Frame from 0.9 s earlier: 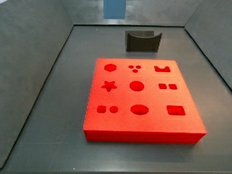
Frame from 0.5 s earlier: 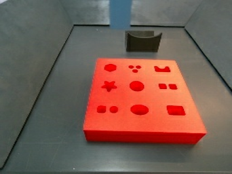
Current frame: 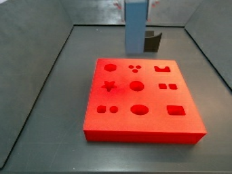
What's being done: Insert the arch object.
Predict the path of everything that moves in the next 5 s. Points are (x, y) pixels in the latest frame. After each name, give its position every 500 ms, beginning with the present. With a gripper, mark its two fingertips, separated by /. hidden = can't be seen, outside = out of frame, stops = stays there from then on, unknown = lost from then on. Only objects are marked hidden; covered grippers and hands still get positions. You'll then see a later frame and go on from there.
blue arch block: (136, 27) (149, 36) (158, 43) (162, 44) (167, 45) (172, 46) (174, 50) (170, 52) (167, 55) (164, 62) (162, 67)
gripper: (144, 18)/(125, 19) (157, 29)/(139, 30) (167, 38)/(150, 38) (173, 37)/(156, 38) (174, 39)/(157, 39) (181, 39)/(164, 40) (182, 46)/(167, 46) (178, 47)/(163, 47) (175, 49)/(160, 49) (172, 56)/(157, 56) (169, 64)/(156, 64)

